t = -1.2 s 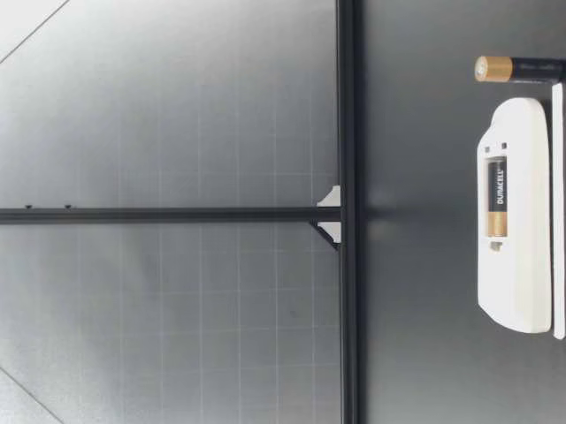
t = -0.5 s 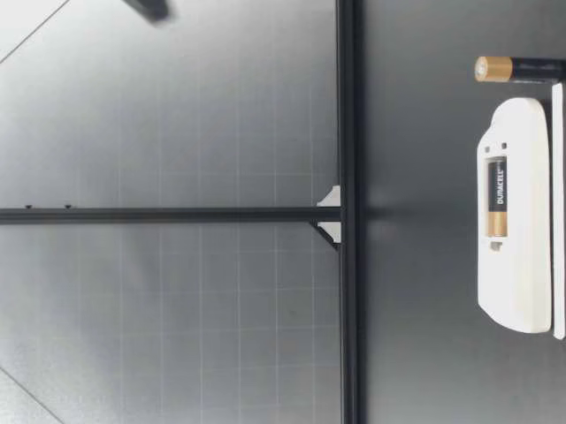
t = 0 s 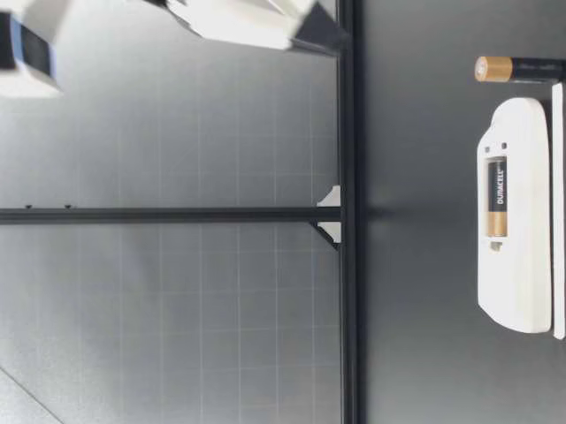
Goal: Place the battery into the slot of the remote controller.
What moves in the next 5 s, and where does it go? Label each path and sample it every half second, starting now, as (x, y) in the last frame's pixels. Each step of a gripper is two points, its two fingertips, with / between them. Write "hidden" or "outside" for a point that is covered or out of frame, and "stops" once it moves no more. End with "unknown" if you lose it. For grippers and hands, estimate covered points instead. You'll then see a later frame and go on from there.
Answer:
black and copper AA battery: (522, 70) (522, 70) (522, 70) (522, 70) (521, 71) (517, 73) (456, 113) (424, 151) (448, 157) (453, 162) (473, 168)
robot's left gripper: outside outside outside outside outside outside outside (341, 371)/(341, 371) (422, 316)/(422, 316) (454, 309)/(454, 309) (455, 309)/(455, 309)
robot's right gripper: (295, 26)/(295, 27) (401, 43)/(372, 62) (449, 55)/(413, 72) (476, 49)/(436, 67) (484, 49)/(452, 63) (474, 53)/(460, 59) (409, 82)/(400, 86) (380, 120)/(373, 122) (419, 126)/(410, 127) (417, 130)/(409, 132) (438, 135)/(428, 136)

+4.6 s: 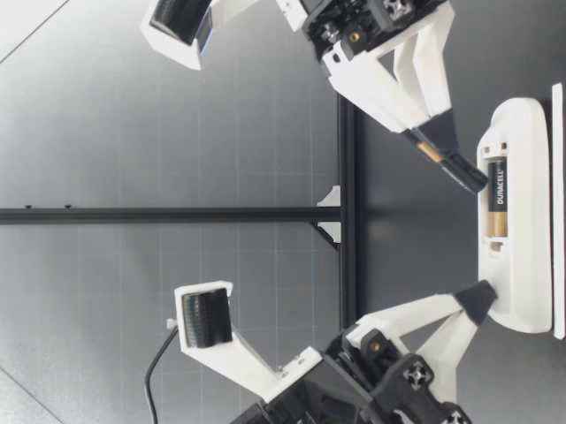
black and copper AA battery: (453, 163) (478, 169) (486, 179) (494, 185) (500, 185) (501, 185) (501, 185) (501, 185) (501, 189) (506, 194) (506, 194)
robot's left gripper: (454, 309)/(454, 309) (455, 309)/(455, 309) (454, 309)/(454, 309) (455, 310)/(455, 310) (456, 311)/(456, 311) (456, 312)/(456, 312) (457, 316)/(457, 316) (457, 317)/(457, 317) (458, 316)/(458, 316) (458, 316)/(458, 316) (417, 239)/(418, 239)
robot's right gripper: (415, 133)/(407, 134) (442, 136)/(432, 137) (461, 145)/(450, 146) (468, 147)/(457, 148) (472, 154)/(435, 157) (347, 159)/(378, 130) (412, 108)/(415, 105) (437, 125)/(439, 122) (440, 143)/(443, 140) (459, 139)/(461, 137) (361, 93)/(362, 90)

